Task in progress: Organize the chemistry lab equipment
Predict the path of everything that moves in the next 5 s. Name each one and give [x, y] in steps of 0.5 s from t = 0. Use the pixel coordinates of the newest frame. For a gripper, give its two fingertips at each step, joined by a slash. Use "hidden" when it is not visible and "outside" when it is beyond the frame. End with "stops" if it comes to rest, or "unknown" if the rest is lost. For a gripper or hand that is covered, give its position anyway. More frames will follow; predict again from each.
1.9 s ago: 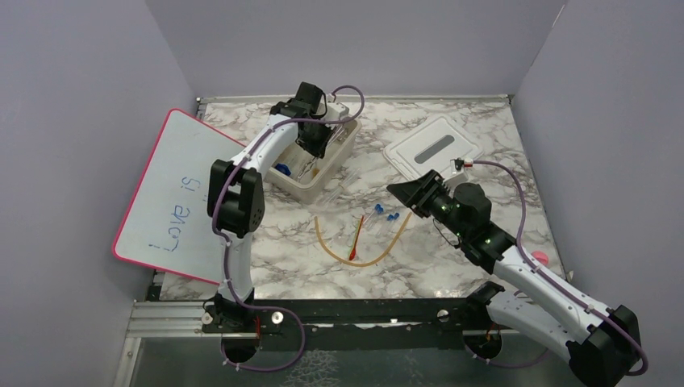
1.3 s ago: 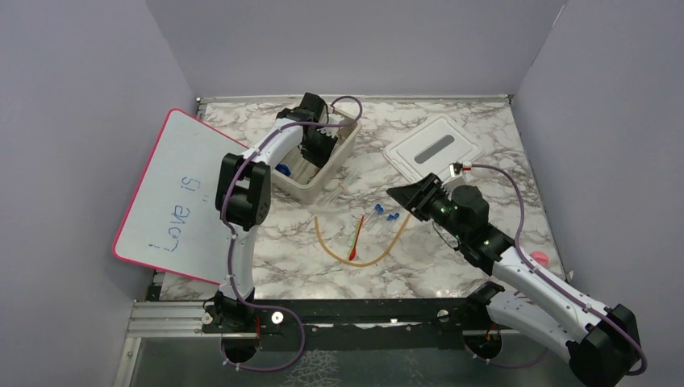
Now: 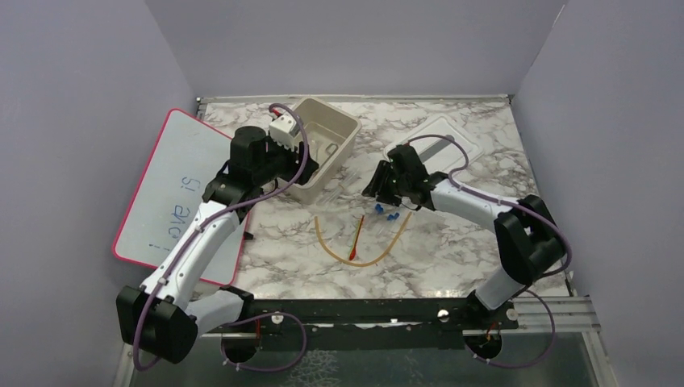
clear glass tube: [351, 197] [351, 197] [351, 195] [355, 188] [358, 183] [359, 183] [356, 179] [323, 166] [302, 160] stops
robot's left gripper: [302, 156]/[318, 164] [301, 150]/[318, 157] [298, 150]/[316, 156] [305, 152]/[326, 161] [342, 170]/[356, 177] [352, 185]/[363, 189] [358, 190]/[359, 190] [330, 151]/[332, 152] [309, 139]/[311, 141] [302, 149]/[307, 154] [300, 134]/[312, 142]
robot's right gripper: [363, 193]/[376, 199] [345, 182]/[358, 191] [348, 176]/[352, 181] [360, 169]/[364, 172] [357, 171]/[360, 173] [356, 168]/[358, 169] [354, 169]/[360, 171] [373, 168]/[383, 171] [377, 183]/[388, 187] [377, 186]/[389, 191] [380, 200]/[393, 206]

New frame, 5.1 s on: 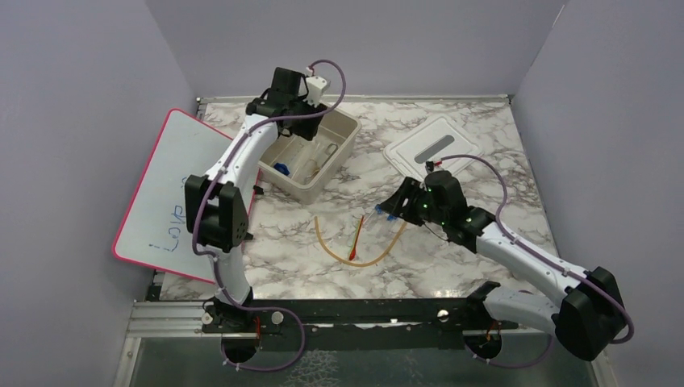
red and yellow spatula: [356, 238] [356, 238] [356, 238] [356, 238] [356, 238] [355, 238] [351, 228] [348, 204] [349, 198] [349, 193] [326, 159]
robot's left gripper: [301, 124]/[315, 133] [312, 127]/[330, 134] [313, 153]/[331, 159] [300, 143]/[321, 147] [296, 146]/[318, 151] [287, 149]/[317, 155] [298, 177]/[324, 184] [327, 200]/[342, 202] [345, 199]/[351, 201] [354, 199]/[354, 199] [338, 154]/[338, 154]
robot's right gripper: [381, 206]/[394, 211] [382, 217]/[393, 221] [357, 229]/[369, 232] [354, 231]/[366, 233] [356, 233]/[364, 235] [352, 232]/[356, 233] [354, 228]/[355, 228] [349, 195]/[350, 195] [349, 188]/[350, 188] [348, 187]/[355, 189] [373, 180]/[384, 184]

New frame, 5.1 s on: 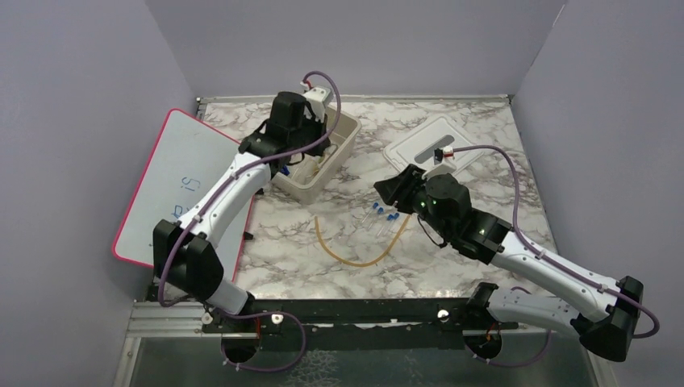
red and yellow spatula: [320, 151] [298, 144] [299, 148] [300, 152] stops
robot's left gripper: [328, 142]/[328, 142] [303, 143]/[303, 143] [297, 147]/[299, 149] [298, 133]/[308, 138] [338, 155]/[350, 169] [362, 219]/[367, 235] [362, 254]/[365, 267] [360, 259]/[362, 267] [360, 265]/[361, 271] [359, 266]/[359, 266] [359, 247]/[359, 247]
robot's right gripper: [377, 183]/[388, 187] [380, 190]/[392, 194] [379, 196]/[391, 200] [380, 203]/[393, 208] [403, 189]/[413, 196] [407, 195]/[416, 204] [405, 196]/[414, 205] [407, 197]/[416, 206] [408, 195]/[417, 204] [409, 195]/[418, 203] [419, 184]/[428, 193]

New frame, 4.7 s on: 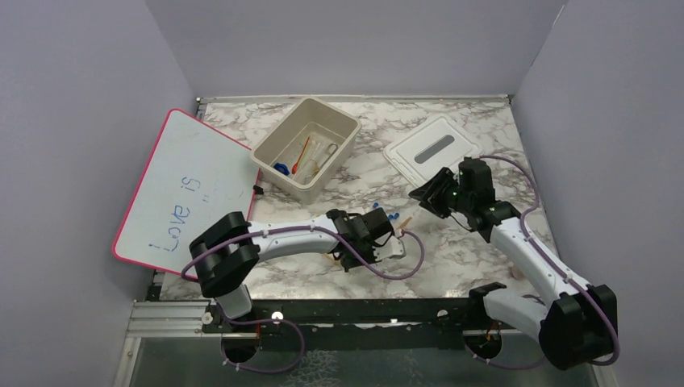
amber rubber tubing: [362, 244] hidden hidden [303, 148] [305, 146] [311, 145] [316, 143] [312, 153] [310, 161] stops
robot's left gripper: [354, 266]/[354, 266] [363, 228]/[363, 228] [349, 141]/[349, 141] [316, 113]/[316, 113] [307, 134]/[307, 134] [314, 156]/[314, 156] [314, 153]/[314, 153] [310, 151]/[318, 153] [313, 130]/[322, 132] [337, 143]/[352, 151] [327, 166]/[350, 180]
robot's right gripper: [412, 193]/[420, 202] [424, 180]/[433, 188] [425, 179]/[433, 188] [423, 181]/[431, 190] [422, 184]/[430, 193] [423, 183]/[431, 192] [423, 183]/[431, 192] [423, 183]/[431, 192] [424, 184]/[433, 192] [414, 200]/[424, 205] [393, 212]/[403, 215]

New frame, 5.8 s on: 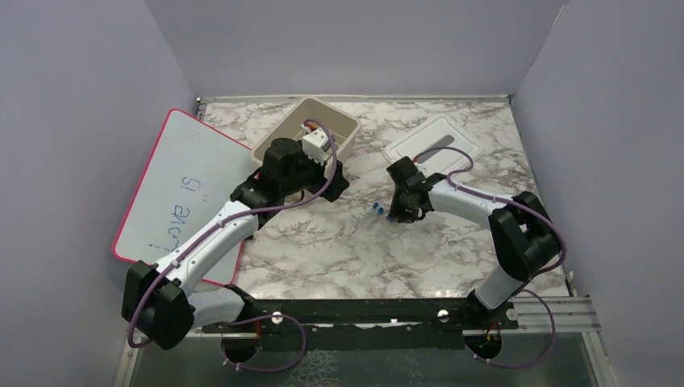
blue-capped test tube: [390, 222] [390, 222] [394, 196] [391, 182] [386, 182] [376, 181] [371, 184] [373, 186] [379, 187] stops
robot's left gripper: [328, 169]/[349, 183] [329, 171]/[350, 184] [340, 182]/[360, 191] [382, 194]/[391, 198] [390, 192]/[391, 193] [375, 193]/[376, 193] [373, 196]/[374, 196] [373, 197]/[375, 197] [379, 197]/[381, 198] stops
robot's right gripper: [391, 218]/[398, 220] [390, 218]/[395, 220] [394, 200]/[397, 201] [391, 177]/[393, 178] [386, 179]/[392, 182] [417, 188]/[434, 198] [426, 225]/[447, 238] [408, 217]/[423, 224] [406, 193]/[424, 198] [387, 180]/[397, 184] [384, 183]/[389, 186]

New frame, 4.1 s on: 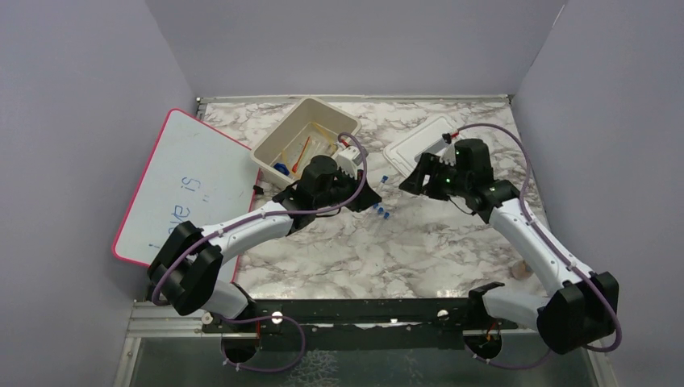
robot's left gripper: [380, 197]/[381, 198] [381, 198]/[382, 199] [382, 199]/[383, 200] [382, 200]/[384, 201] [373, 193]/[385, 201] [351, 175]/[369, 184] [341, 183]/[360, 190] [338, 183]/[357, 191] [338, 183]/[357, 191] [336, 190]/[355, 195] [332, 193]/[353, 198]
robot's right gripper: [401, 186]/[418, 190] [386, 182]/[394, 186] [384, 184]/[388, 186] [383, 181]/[387, 184] [388, 179]/[390, 180] [400, 175]/[403, 175] [402, 183]/[405, 183] [401, 186]/[404, 186] [403, 192]/[406, 192] [403, 194]/[408, 194] [399, 201]/[417, 202]

